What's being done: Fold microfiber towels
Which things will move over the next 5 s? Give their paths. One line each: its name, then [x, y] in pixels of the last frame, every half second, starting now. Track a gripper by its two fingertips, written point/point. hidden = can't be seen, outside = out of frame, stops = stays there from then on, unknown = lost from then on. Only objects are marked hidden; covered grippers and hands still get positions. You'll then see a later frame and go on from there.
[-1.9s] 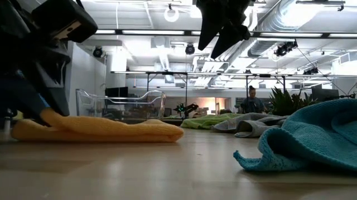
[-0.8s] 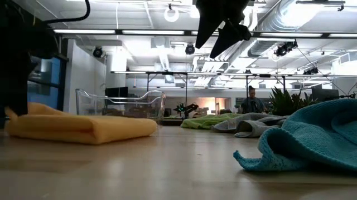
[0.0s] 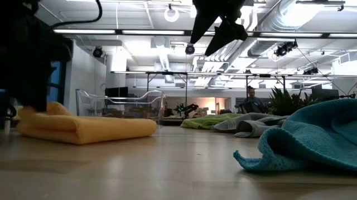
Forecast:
orange microfiber towel: [84, 128] [80, 129] stops
robot's left gripper: [35, 99]/[42, 100] [64, 65]/[70, 60] [89, 83]/[98, 76] [91, 110]/[96, 107] [91, 115]/[94, 113] [91, 114]/[91, 114] [86, 109]/[86, 109] [94, 105]/[94, 105] [97, 84]/[96, 80] outside outside
robot's right gripper: [193, 44]/[207, 55] [193, 44]/[207, 55] [193, 44]/[207, 55] [193, 44]/[207, 55] [193, 44]/[207, 55] [193, 44]/[207, 55] [193, 44]/[207, 55] [193, 44]/[207, 55] [191, 44]/[206, 57] [172, 78]/[196, 100] [116, 114]/[144, 132]

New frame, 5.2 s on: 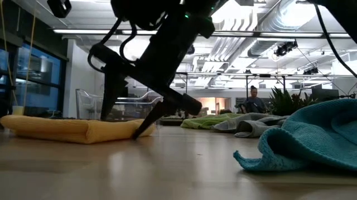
orange microfiber towel: [78, 129] [79, 127] [77, 127] [75, 128] [75, 128] [75, 128] [75, 128] [75, 128] [75, 128] [88, 128] [109, 128]
robot's left gripper: outside outside outside outside outside outside [110, 14]/outside [101, 62]/[101, 62] [96, 103]/[96, 103] [80, 112]/[80, 112] [107, 126]/[107, 126]
robot's right gripper: [106, 121]/[134, 139] [118, 112]/[141, 124] [116, 108]/[142, 120] [172, 93]/[193, 96] [257, 84]/[267, 79] [287, 66]/[308, 78] [244, 38]/[254, 61] [227, 27]/[237, 47] [227, 31]/[238, 50] [228, 33]/[239, 52] [231, 37]/[242, 55]

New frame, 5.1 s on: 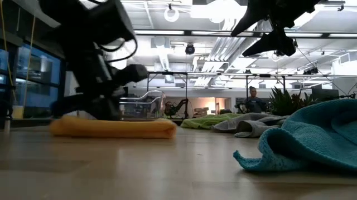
orange microfiber towel: [113, 128] [157, 127] stops
gray microfiber towel: [260, 124] [260, 124] [260, 124] [260, 124] [266, 117] [273, 109] [281, 100] [226, 68] [207, 69] [284, 102] [282, 101]
robot's left gripper: [118, 126]/[118, 126] [157, 121]/[157, 121] [156, 55]/[156, 55] outside outside outside outside outside outside [157, 34]/[153, 13] [192, 78]/[177, 69]
robot's right gripper: [232, 37]/[242, 55] [232, 37]/[242, 55] [248, 44]/[262, 60] [342, 96]/outside [323, 124]/[342, 132] [327, 121]/[330, 123] [274, 30]/[274, 30] outside outside outside outside

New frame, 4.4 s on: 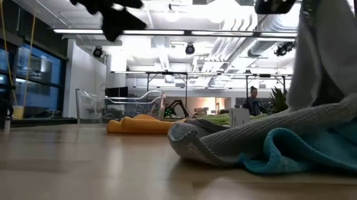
gray microfiber towel: [284, 103] [283, 101] [281, 100] [280, 99] [280, 98] [238, 84] [167, 62] [157, 60] [145, 57] [126, 57] [126, 81]
robot's left gripper: [148, 18]/outside [185, 75]/[171, 66] [199, 103]/[189, 100] [196, 119]/[189, 117] [194, 115]/[193, 115] [171, 34]/[171, 34] outside outside outside outside outside
robot's right gripper: outside outside outside outside outside outside [227, 7]/[227, 7] [214, 6]/[214, 6] outside [249, 3]/[249, 3] [267, 8]/[267, 8]

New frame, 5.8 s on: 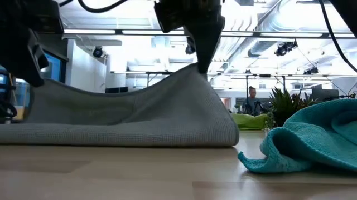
gray microfiber towel: [126, 118] [124, 119] [124, 120] [125, 120] [129, 124] [128, 129] [121, 133] [118, 135] stops
robot's left gripper: [40, 72]/[40, 72] [45, 79]/[45, 79] [47, 80]/[47, 79] [52, 79]/[53, 78] [40, 88]/[43, 83] [45, 85]/[48, 77] [45, 85]/[48, 78] [48, 56]/[45, 38] outside outside outside
robot's right gripper: [206, 72]/[206, 72] [206, 85]/[206, 85] [207, 87]/[207, 87] [210, 87]/[210, 87] [209, 86]/[209, 86] [206, 87]/[206, 87] [210, 87]/[217, 88] [263, 86]/[268, 85] [239, 56]/[257, 77] [233, 47]/[249, 71] [218, 99]/[240, 109]

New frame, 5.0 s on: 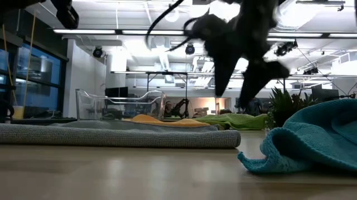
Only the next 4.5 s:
gray microfiber towel: [118, 135] [118, 135] [119, 135] [152, 133] [208, 126] [205, 120] [177, 119] [160, 122] [156, 127] [152, 131]
robot's right gripper: [218, 99]/[240, 109] [201, 136]/[227, 139] [208, 152]/[221, 153] [240, 142]/[240, 142] [273, 107]/[273, 107] [208, 79]/[209, 79] [159, 82]/[159, 82] [158, 84]/[158, 84] [132, 62]/[150, 79] [197, 72]/[219, 82]

